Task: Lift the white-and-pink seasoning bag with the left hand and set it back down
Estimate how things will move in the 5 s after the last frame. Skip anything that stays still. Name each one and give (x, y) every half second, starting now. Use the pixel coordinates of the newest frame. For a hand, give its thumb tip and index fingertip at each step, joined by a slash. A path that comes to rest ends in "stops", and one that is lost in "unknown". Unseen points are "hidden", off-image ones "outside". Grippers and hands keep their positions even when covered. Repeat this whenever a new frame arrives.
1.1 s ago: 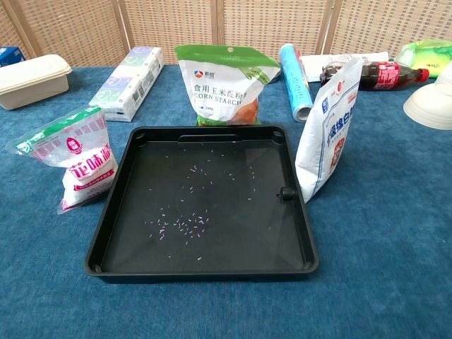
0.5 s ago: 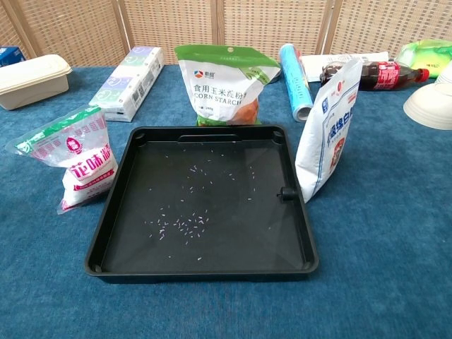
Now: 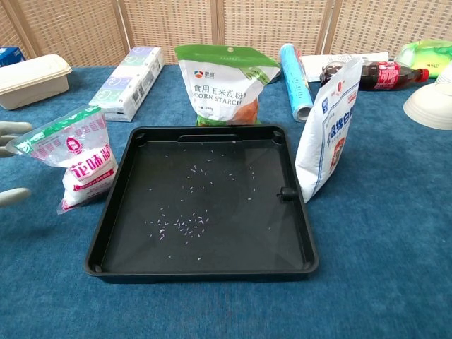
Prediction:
white-and-pink seasoning bag: (76, 156) (76, 156) (75, 161) (56, 150) (39, 129) (39, 138) (49, 137) (55, 132) (63, 122) (78, 123) (77, 126)
left robot hand: (30, 192)/(32, 127) (71, 176)/(64, 115) (101, 172)/(94, 119) (82, 148)/(76, 121) (60, 138)/(64, 104) (56, 161)/(76, 124) (62, 163)/(84, 131) (65, 160)/(90, 130) (73, 148)/(99, 124) (92, 148)/(118, 127) (87, 149)/(115, 130)

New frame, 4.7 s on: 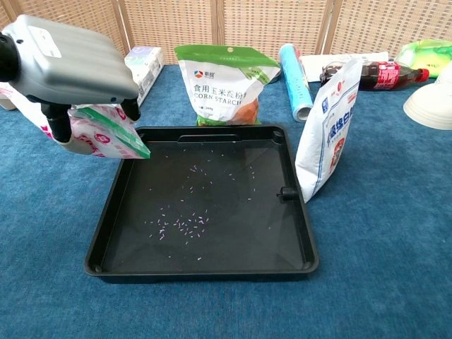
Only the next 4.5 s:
white-and-pink seasoning bag: (79, 125) (76, 126) (77, 127) (84, 123) (73, 106) (62, 121) (68, 135) (76, 149) (81, 162) (76, 157)
left robot hand: (93, 150)/(119, 129) (85, 148)/(112, 130) (85, 147)/(112, 129) (99, 146)/(123, 122) (97, 127)/(114, 96) (88, 131)/(94, 98) (94, 140)/(96, 106) (93, 161)/(105, 110) (84, 180)/(108, 109) (49, 162)/(75, 87)

